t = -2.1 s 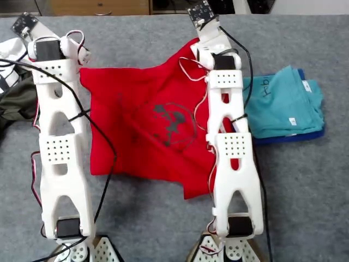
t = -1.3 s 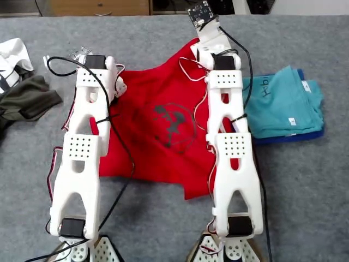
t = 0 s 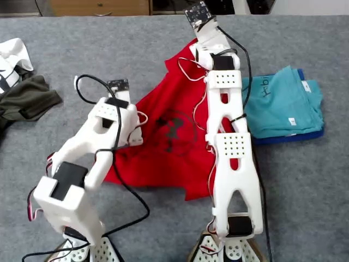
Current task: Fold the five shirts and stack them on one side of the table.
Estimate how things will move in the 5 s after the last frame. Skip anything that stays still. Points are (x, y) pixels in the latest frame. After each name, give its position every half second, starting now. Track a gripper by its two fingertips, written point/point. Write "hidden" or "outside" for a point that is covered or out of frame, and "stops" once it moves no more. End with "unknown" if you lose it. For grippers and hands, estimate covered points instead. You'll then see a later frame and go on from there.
red t-shirt: (173, 132) (172, 133) (169, 133) (169, 133) (169, 132) (166, 127) (151, 107) (137, 82) (132, 106) (130, 123) (128, 127)
left gripper: (125, 146)/(129, 146) (113, 133)/(125, 130) (68, 101)/(92, 91) (86, 123)/(101, 116) (103, 115)/(107, 113) (97, 93)/(101, 91) (61, 61)/(65, 59) (10, 70)/(13, 69) (32, 99)/(36, 97) (52, 115)/(56, 113) (57, 121)/(62, 119)
right gripper: (207, 55)/(210, 53) (207, 55)/(210, 53) (207, 55)/(210, 53) (207, 55)/(210, 53) (207, 55)/(210, 53) (207, 55)/(210, 53) (213, 26)/(218, 24) (228, 4)/(234, 4) (198, 20)/(204, 18) (179, 42)/(184, 40) (176, 62)/(180, 60)

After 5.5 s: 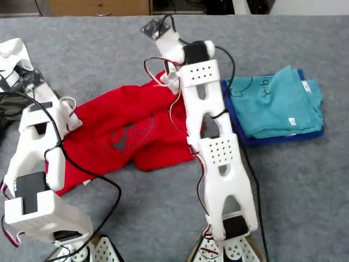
left gripper: (63, 127)/(68, 124) (43, 120)/(69, 108) (35, 128)/(58, 116) (33, 130)/(55, 118) (51, 141)/(71, 135) (64, 158)/(80, 156) (50, 148)/(72, 145) (45, 141)/(69, 136) (53, 151)/(73, 142) (59, 159)/(73, 148) (56, 153)/(71, 144)
right gripper: (172, 82)/(176, 80) (173, 88)/(177, 86) stops

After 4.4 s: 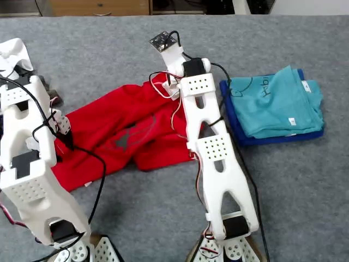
red t-shirt: (125, 131) (125, 131) (125, 131) (126, 131) (126, 131) (127, 131) (127, 131) (122, 128) (109, 96) (100, 106) (95, 128)
left gripper: (59, 160)/(73, 150) (56, 153)/(71, 144) (59, 156)/(73, 147) (61, 159)/(74, 151) (64, 161)/(77, 154) (67, 160)/(77, 155) (70, 158)/(75, 155) (50, 117)/(55, 115) outside outside (0, 111)/(2, 110)
right gripper: (173, 90)/(177, 88) (173, 90)/(177, 88) (173, 90)/(177, 88) (173, 90)/(177, 88) (173, 90)/(177, 88) (173, 90)/(177, 88) (173, 90)/(177, 88) (173, 87)/(176, 86) (173, 30)/(179, 30) outside (180, 0)/(210, 0)

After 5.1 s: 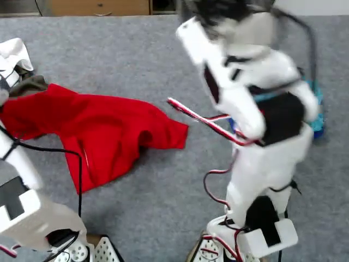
red t-shirt: (94, 129) (93, 131) (93, 132) (104, 123) (117, 112) (120, 112) stops
left gripper: (0, 111)/(2, 110) (4, 148)/(8, 147) (8, 153)/(12, 152) (20, 150)/(24, 148) (40, 137)/(44, 135) stops
right gripper: (180, 0)/(210, 0) (112, 130)/(123, 111) (112, 141)/(119, 130) (143, 106)/(146, 103) (164, 95)/(166, 91) (177, 77)/(192, 71) (161, 124)/(178, 114) (140, 149)/(154, 137) (137, 152)/(151, 140) (144, 154)/(154, 145) (151, 155)/(158, 150)

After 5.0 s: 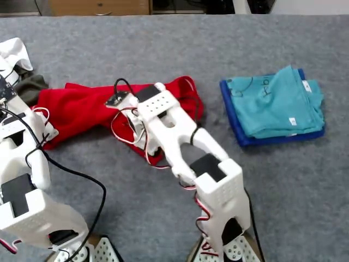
red t-shirt: (122, 114) (121, 115) (120, 115) (120, 116) (120, 116) (120, 116) (120, 116) (125, 107) (131, 96) (140, 102) (150, 120)
left gripper: (40, 137)/(44, 135) (40, 137)/(44, 135) (40, 137)/(44, 135) (40, 137)/(44, 135) (40, 137)/(44, 135) (40, 137)/(44, 135) (40, 137)/(44, 135) (26, 112)/(30, 111) (8, 81)/(13, 80) outside outside
right gripper: (151, 155)/(158, 150) (130, 165)/(136, 158) (127, 170)/(135, 160) (127, 172)/(137, 159) (133, 180)/(141, 165) (138, 172)/(143, 163) (139, 168)/(142, 163) (163, 115)/(167, 112) (194, 51)/(200, 48) (228, 32)/(235, 25) (263, 43)/(271, 31)

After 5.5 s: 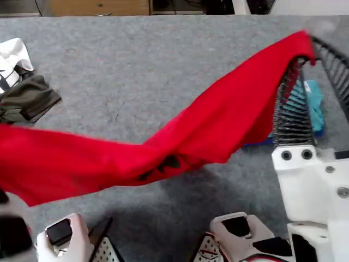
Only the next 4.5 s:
red t-shirt: (161, 138) (145, 131) (123, 98) (117, 94) (118, 99) (127, 113) (134, 121) (137, 126) stops
left gripper: outside outside (1, 80)/(3, 79) (4, 58)/(9, 56) (16, 56)/(21, 55) (40, 88)/(45, 86) (52, 116)/(56, 115) (49, 135)/(53, 134) (57, 150)/(61, 149) (53, 154)/(58, 153)
right gripper: (299, 55)/(308, 37) (253, 33)/(262, 24) (183, 0)/(189, 0) (160, 0)/(166, 0) (169, 16)/(175, 15) (181, 52)/(185, 50) (190, 85)/(194, 82) (196, 117)/(200, 114) (201, 138)/(205, 134) (207, 150)/(211, 146)

